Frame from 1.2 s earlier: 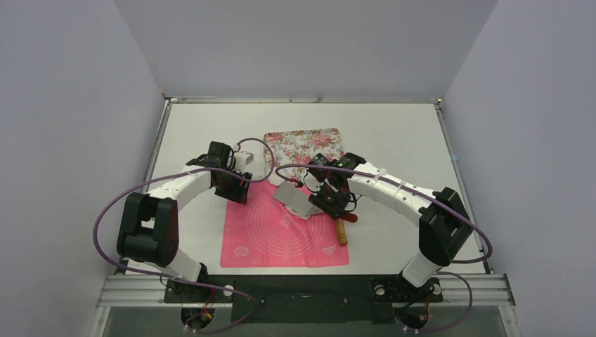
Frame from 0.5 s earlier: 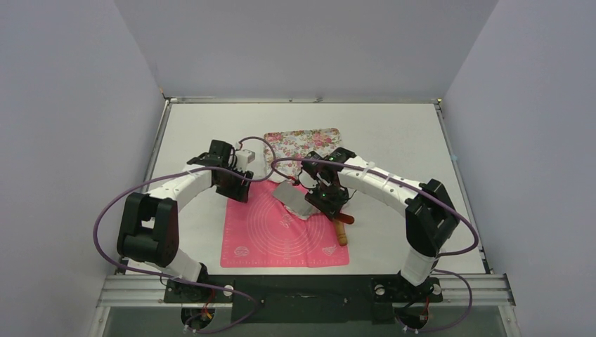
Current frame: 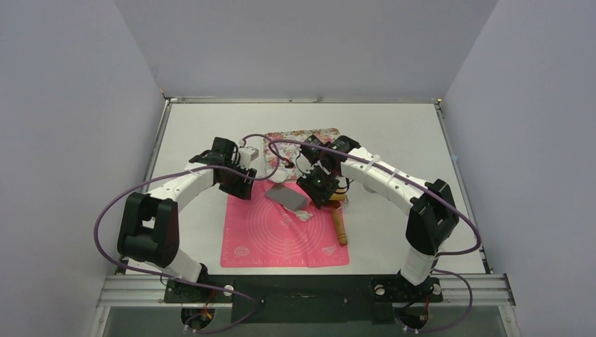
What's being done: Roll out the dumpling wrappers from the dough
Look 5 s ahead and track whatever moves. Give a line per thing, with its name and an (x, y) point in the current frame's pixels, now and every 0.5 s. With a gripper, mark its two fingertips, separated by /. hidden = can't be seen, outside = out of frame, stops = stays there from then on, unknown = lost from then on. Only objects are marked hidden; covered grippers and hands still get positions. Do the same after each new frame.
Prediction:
metal spatula with red-brown handle: (300, 198) (298, 196) (301, 193) (309, 202) (308, 203) (295, 197) (298, 191) (297, 197) (300, 186) (307, 163) (330, 146)
round white dumpling wrapper: (277, 175) (277, 175) (277, 175) (277, 175) (277, 175) (277, 175) (277, 175) (277, 175) (279, 172) (284, 163) (286, 158)
right gripper: (320, 205)/(323, 199) (319, 200)/(321, 195) (323, 197)/(324, 191) (329, 215)/(332, 210) (330, 219)/(333, 213) (318, 207)/(322, 202) (321, 200)/(323, 195) (319, 203)/(321, 197) (320, 192)/(322, 186) (325, 172)/(329, 167) (345, 161)/(350, 156)

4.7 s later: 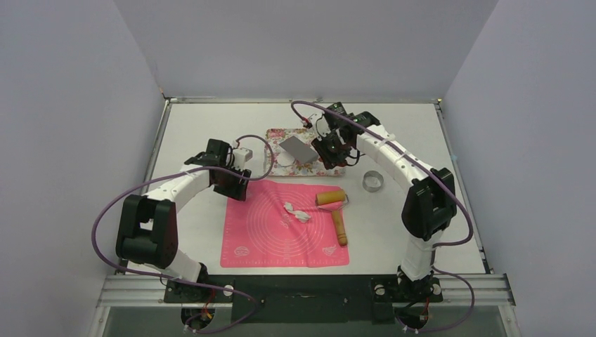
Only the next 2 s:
metal spatula with red-brown handle: (311, 153) (349, 143) (383, 145) stops
left gripper: (237, 198)/(244, 199) (233, 196)/(240, 197) (222, 190)/(229, 190) (218, 190)/(226, 190) (203, 164)/(212, 169)
right gripper: (328, 163)/(332, 157) (360, 160)/(366, 157) (383, 165)/(390, 165) (381, 168)/(388, 167) (378, 161)/(390, 162)

